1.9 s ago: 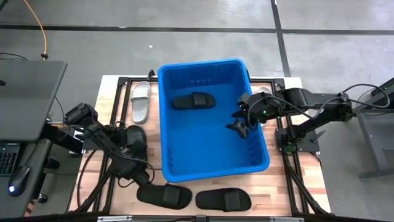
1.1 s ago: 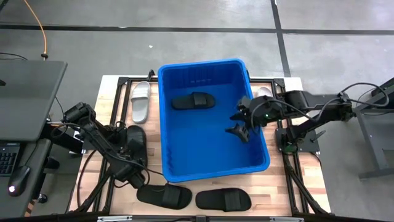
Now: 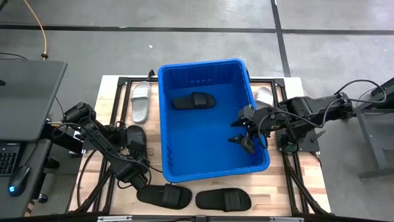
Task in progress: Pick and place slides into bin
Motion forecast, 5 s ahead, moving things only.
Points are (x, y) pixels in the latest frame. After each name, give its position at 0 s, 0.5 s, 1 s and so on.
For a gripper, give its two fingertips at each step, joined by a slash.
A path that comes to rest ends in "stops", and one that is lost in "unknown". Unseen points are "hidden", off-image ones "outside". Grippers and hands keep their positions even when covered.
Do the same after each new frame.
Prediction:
robot's left gripper: (136, 153)/(132, 162) (134, 154)/(130, 162) (137, 154)/(130, 161) (136, 144)/(132, 152) (134, 144)/(132, 152) (134, 146)/(132, 154) (133, 149)/(130, 157) (135, 150)/(132, 158) (138, 152)/(135, 160) (139, 149)/(136, 157) (136, 144)/(133, 151)
robot's right gripper: (228, 140)/(230, 127) (227, 137)/(230, 124) (229, 136)/(232, 124) (231, 135)/(237, 125) (231, 125)/(239, 117) stops

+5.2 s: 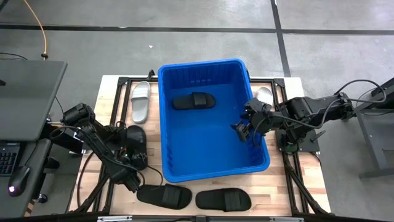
black slide sandal: (137, 148) (137, 148) (137, 148) (136, 149) (136, 150) (134, 156) (127, 181) (117, 198) (130, 187) (155, 153) (174, 141)
robot's left gripper: (136, 143)/(133, 151) (135, 144)/(135, 152) (136, 144)/(134, 152) (134, 138)/(134, 146) (134, 137)/(135, 142) (133, 142)/(133, 142) (132, 167)/(132, 167) (119, 192)/(119, 192) (135, 179)/(135, 179) (159, 143)/(159, 143) (176, 134)/(176, 135)
robot's right gripper: (231, 126)/(239, 117) (233, 137)/(239, 128) (233, 138)/(240, 129) (233, 138)/(240, 129) (233, 138)/(240, 129) (233, 138)/(240, 129) (233, 138)/(240, 129) (233, 138)/(239, 129) (225, 129)/(233, 123) (217, 114)/(224, 112) (205, 145)/(215, 143)

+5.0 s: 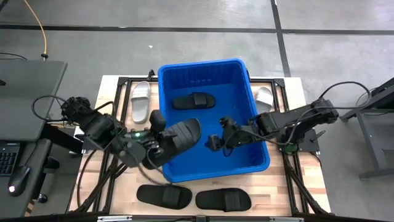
black slide sandal: (174, 141) (176, 135) (177, 139) (176, 140) (176, 138) (188, 121) (190, 109) (190, 99) (190, 94) stops
robot's left gripper: (176, 134)/(176, 135) (174, 129)/(174, 129) (179, 134)/(179, 134) (179, 129)/(179, 129) (179, 123)/(178, 125) (177, 109)/(175, 118) (167, 95)/(167, 108) (167, 85)/(170, 99) (167, 80)/(169, 94) (169, 81)/(171, 95) (170, 83)/(171, 97)
robot's right gripper: (205, 145)/(215, 143) (197, 136)/(205, 134) (192, 122)/(198, 121) (195, 124)/(195, 124) (195, 123)/(195, 123) (211, 103)/(211, 103) (225, 91)/(225, 91) (214, 83)/(214, 83) (208, 80)/(208, 80) (207, 83)/(207, 83) (209, 87)/(210, 87)

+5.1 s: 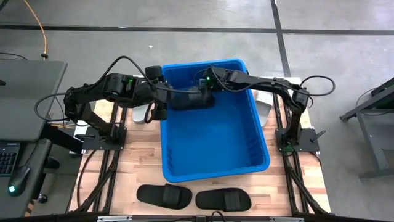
robot's left gripper: (170, 83)/(172, 98) (171, 83)/(173, 98) (174, 88)/(175, 103) (177, 93)/(176, 107) (195, 125)/(189, 140) (210, 167)/(205, 186) (200, 168)/(194, 185) (187, 167)/(178, 183) (163, 158)/(154, 175) (161, 156)/(151, 172) (161, 156)/(151, 172)
robot's right gripper: (209, 87)/(211, 88) (212, 93)/(218, 93) (213, 104)/(221, 101) (217, 115)/(224, 110) (239, 166)/(240, 157) (252, 195)/(251, 182) outside/(264, 215) (240, 211)/(244, 207) outside/(238, 221) (236, 216)/(241, 213) (237, 210)/(243, 206)

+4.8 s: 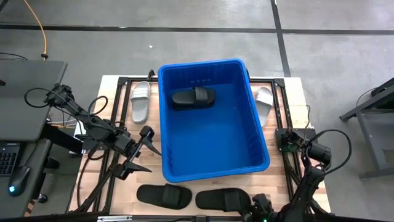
black slide sandal: (223, 200) (223, 200) (220, 197) (222, 198) (230, 201) (227, 213) (219, 171) (215, 132) (206, 115) (194, 114) (190, 111)
robot's left gripper: (161, 156)/(151, 172) (161, 156)/(151, 172) (161, 157)/(152, 172) (160, 160)/(150, 175) (160, 159)/(149, 174) (160, 156)/(149, 170) (161, 146)/(152, 161) (160, 145)/(150, 160) (154, 142)/(143, 157) (152, 141)/(141, 156) (142, 136)/(129, 152)
robot's right gripper: (239, 211)/(244, 208) (233, 212)/(239, 208) (228, 203)/(231, 201) (230, 205)/(230, 205) (238, 210)/(238, 210) outside (234, 180)/(234, 180) (224, 140)/(224, 140) (215, 117)/(215, 117) (200, 115)/(200, 115) (193, 116)/(193, 116)

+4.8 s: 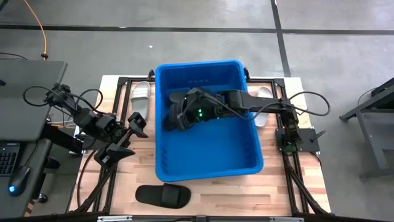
black slide sandal: (185, 118) (197, 101) (194, 105) (180, 123) (185, 124) (192, 113) (191, 114) (189, 119) stops
robot's left gripper: (146, 138)/(134, 153) (141, 135)/(128, 151) (139, 135)/(127, 152) (130, 128)/(118, 145) (121, 125)/(106, 142) (120, 125)/(106, 142) (120, 125)/(106, 142) (119, 126)/(105, 143) (120, 126)/(105, 143) (120, 126)/(106, 143) (122, 127)/(108, 144)
robot's right gripper: (180, 115)/(180, 115) (204, 111)/(204, 111) (209, 110)/(209, 110) (197, 126)/(197, 126) (196, 133)/(196, 133) (202, 115)/(202, 115) (197, 115)/(197, 115) (193, 115)/(193, 115) (196, 119)/(196, 119) (196, 119)/(200, 119) (194, 121)/(202, 122)

